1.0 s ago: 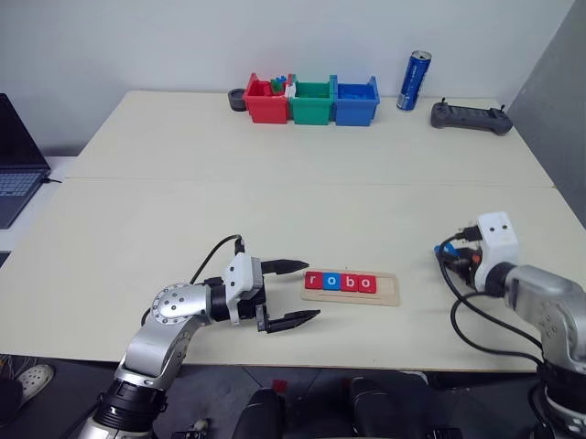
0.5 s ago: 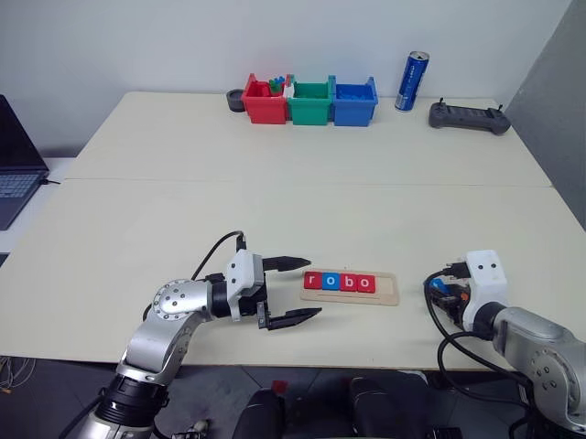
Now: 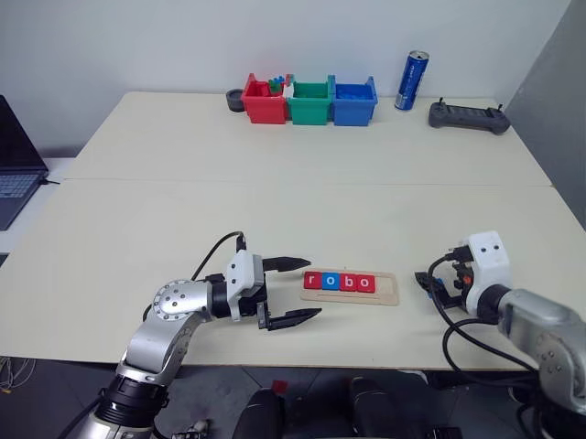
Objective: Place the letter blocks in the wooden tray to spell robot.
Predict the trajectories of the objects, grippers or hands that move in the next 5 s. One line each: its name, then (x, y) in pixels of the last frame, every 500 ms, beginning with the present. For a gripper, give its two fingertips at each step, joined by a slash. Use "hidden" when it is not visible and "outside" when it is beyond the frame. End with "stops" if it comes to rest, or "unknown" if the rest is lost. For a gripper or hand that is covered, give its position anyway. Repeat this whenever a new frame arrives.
blue letter t block: (436, 288) (435, 288) (434, 287) (431, 285) (418, 280) (389, 279) (387, 284) stops
right gripper: (415, 273)/(447, 257) (434, 291)/(444, 256) (440, 305)/(437, 266) (431, 301)/(429, 271) (418, 291)/(418, 271) (389, 290)/(388, 270) (387, 293)/(386, 272) (387, 290)/(387, 257) (388, 273)/(391, 247) (385, 263)/(385, 260) (382, 272)/(382, 269)

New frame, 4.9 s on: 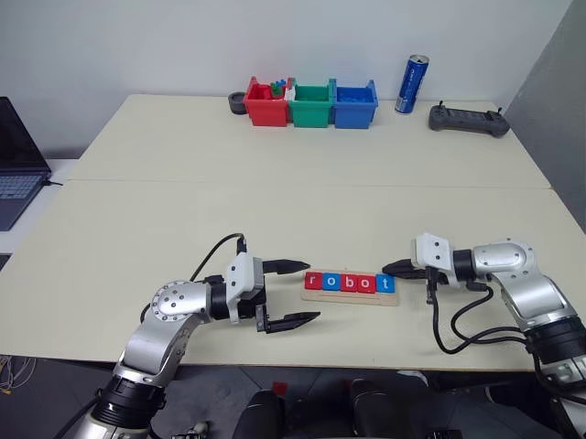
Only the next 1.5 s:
right gripper: (383, 271)/(383, 268) (381, 278)/(381, 275) (401, 304)/(399, 271) (408, 312)/(407, 269)

